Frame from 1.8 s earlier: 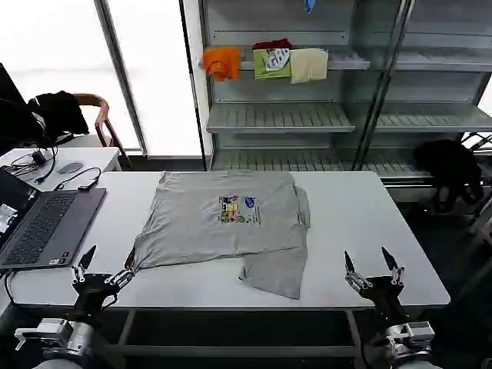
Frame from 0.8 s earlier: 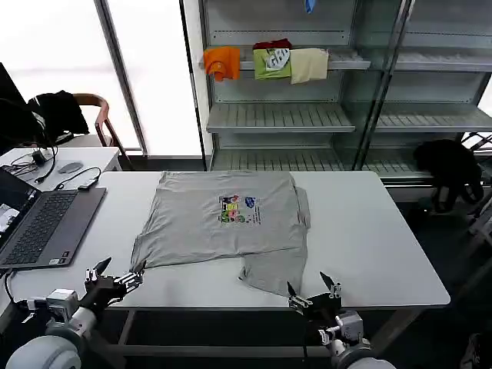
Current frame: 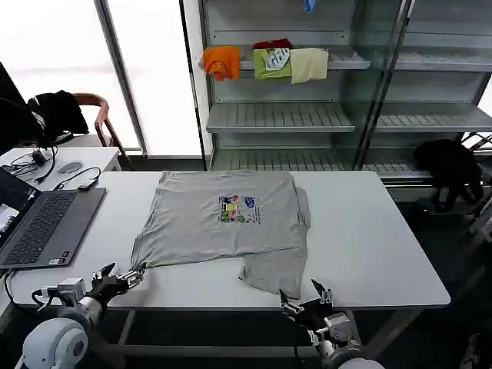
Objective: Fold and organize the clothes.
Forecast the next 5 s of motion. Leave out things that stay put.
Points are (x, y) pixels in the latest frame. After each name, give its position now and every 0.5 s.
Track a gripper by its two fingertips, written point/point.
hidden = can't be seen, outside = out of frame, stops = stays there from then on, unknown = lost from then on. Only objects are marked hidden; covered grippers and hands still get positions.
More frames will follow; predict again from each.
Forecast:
gray printed T-shirt: (229, 224) (229, 223) (229, 223) (229, 220) (229, 215) (227, 205) (227, 200) stops
robot's left gripper: (120, 262)/(145, 261) (134, 263)/(135, 263) (134, 258)/(134, 258) (136, 236)/(136, 236) (141, 206)/(141, 206) (141, 194)/(141, 194) (145, 195)/(146, 195) (135, 196)/(159, 192) (132, 195)/(157, 193) (134, 213)/(158, 211) (139, 223)/(155, 221)
robot's right gripper: (280, 286)/(306, 277) (284, 282)/(292, 279) (291, 271)/(291, 271) (296, 250)/(296, 250) (289, 213)/(289, 213) (289, 186)/(289, 186) (284, 176)/(284, 176) (270, 183)/(291, 174) (280, 193)/(301, 184) (288, 209)/(310, 202) (287, 213)/(303, 209)

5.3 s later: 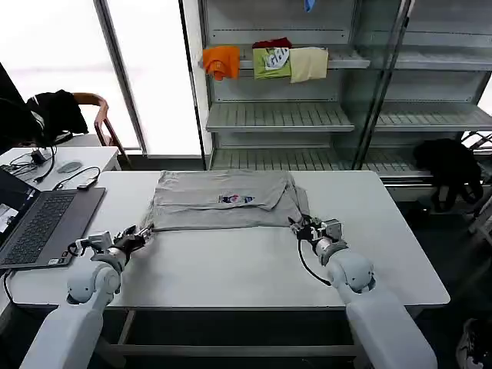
gray printed T-shirt: (227, 200) (227, 200) (227, 200) (227, 202) (228, 206) (231, 226) (233, 248) (234, 255) stops
robot's left gripper: (144, 225)/(147, 225) (140, 226)/(151, 225) (146, 226)/(146, 226) (144, 226)/(144, 226) (138, 225)/(138, 225) (133, 252)/(133, 252) (110, 280)/(138, 276) (97, 284)/(131, 279) (111, 241)/(144, 239) (125, 208)/(153, 208) (130, 207)/(155, 207)
robot's right gripper: (293, 214)/(295, 214) (293, 216)/(301, 214) (296, 217)/(296, 217) (297, 217)/(297, 217) (307, 223)/(307, 223) (316, 254)/(316, 254) (323, 279)/(323, 279) (319, 291)/(345, 279) (324, 240)/(350, 230) (295, 186)/(317, 178) (275, 184)/(294, 175)

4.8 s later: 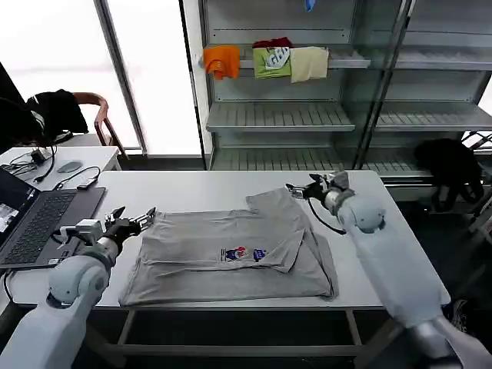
gray printed T-shirt: (234, 255) (234, 255) (234, 255) (233, 255) (230, 251) (229, 249) (228, 249) (227, 252) (227, 261) (228, 264) (229, 265)
robot's left gripper: (128, 205)/(154, 205) (138, 210)/(161, 210) (146, 212)/(169, 213) (155, 215)/(160, 215) (159, 216)/(159, 216) (158, 205)/(158, 205) (150, 201)/(151, 201) (148, 212)/(149, 212) (148, 227)/(149, 227) (138, 243)/(165, 247) (131, 255)/(157, 262)
robot's right gripper: (281, 179)/(301, 170) (271, 189)/(290, 180) (272, 192)/(289, 183) (272, 197)/(283, 191) (280, 196)/(280, 196) (279, 184)/(279, 184) (285, 180)/(285, 180) (289, 203)/(289, 203) (290, 223)/(290, 223) (293, 241)/(293, 241) (296, 243)/(320, 232)

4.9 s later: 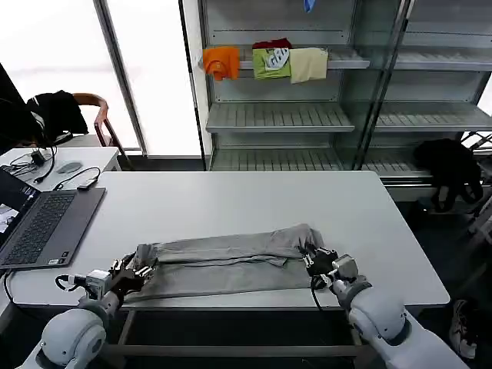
gray printed T-shirt: (229, 265) (229, 265) (229, 265) (229, 265) (229, 265) (230, 265) (229, 265) (214, 261) (189, 255) (182, 251) (204, 251)
robot's left gripper: (133, 254)/(160, 260) (118, 239)/(146, 248) (122, 234)/(152, 238) (118, 248)/(148, 244) (123, 262)/(150, 255) (145, 262)/(145, 262) (148, 256)/(148, 256) (131, 243)/(131, 243) (84, 221)/(84, 221) (130, 205)/(130, 205) (198, 216)/(198, 216)
robot's right gripper: (292, 247)/(315, 235) (317, 227)/(345, 219) (335, 215)/(366, 208) (365, 225)/(397, 222) (373, 230)/(406, 228) (374, 230)/(407, 228) (373, 229)/(406, 227) (370, 226)/(403, 223) (370, 223)/(404, 221) (369, 224)/(402, 220) (365, 221)/(399, 218)

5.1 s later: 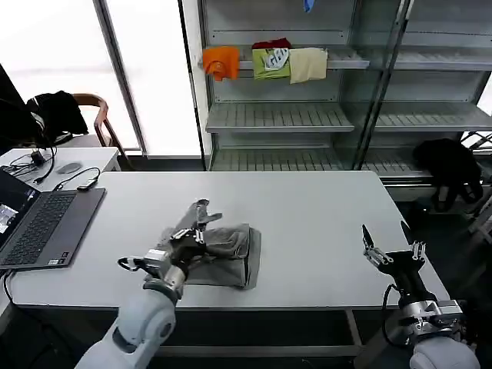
gray printed T-shirt: (208, 251) (210, 253) (212, 255) (212, 256) (212, 256) (212, 256) (212, 256) (214, 256) (215, 255) (199, 250) (136, 218)
robot's left gripper: (208, 218)/(208, 218) (238, 230)/(240, 230) (239, 230)/(266, 240) (234, 215)/(261, 227) (157, 227)/(183, 232) (152, 233)/(178, 236) (164, 241)/(188, 242) (175, 246)/(197, 245) (189, 246)/(189, 246) (178, 233)/(178, 233) (110, 191)/(110, 191)
robot's right gripper: (365, 221)/(399, 218) (363, 220)/(396, 217) (362, 221)/(394, 218) (361, 221)/(394, 218) (359, 220)/(391, 216) (356, 221)/(389, 218) (356, 222)/(389, 218) (357, 222)/(390, 218) (356, 220)/(388, 216) (356, 218)/(388, 214) (350, 216)/(382, 212)

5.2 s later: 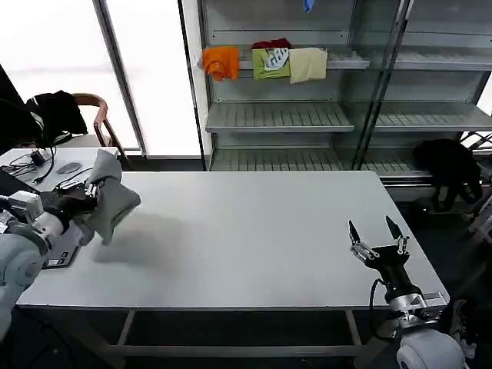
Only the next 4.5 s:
gray printed T-shirt: (105, 200) (154, 235) (177, 238) (180, 242) (180, 242) (180, 242) (179, 242) (182, 239) (215, 234) (233, 234)
robot's left gripper: (104, 173)/(104, 173) (173, 220)/(197, 232) (205, 210)/(229, 225) (188, 198)/(214, 213) (161, 199)/(191, 209) (153, 195)/(184, 205) (152, 196)/(184, 205) (151, 196)/(182, 205) (155, 198)/(186, 207) (154, 198)/(186, 207)
robot's right gripper: (351, 217)/(384, 213) (351, 219)/(384, 215) (347, 218)/(379, 214) (340, 216)/(371, 211) (270, 219)/(296, 214) (215, 235)/(239, 230) (208, 239)/(214, 238) (213, 229)/(216, 229) (240, 225)/(263, 220) (277, 221)/(301, 215)

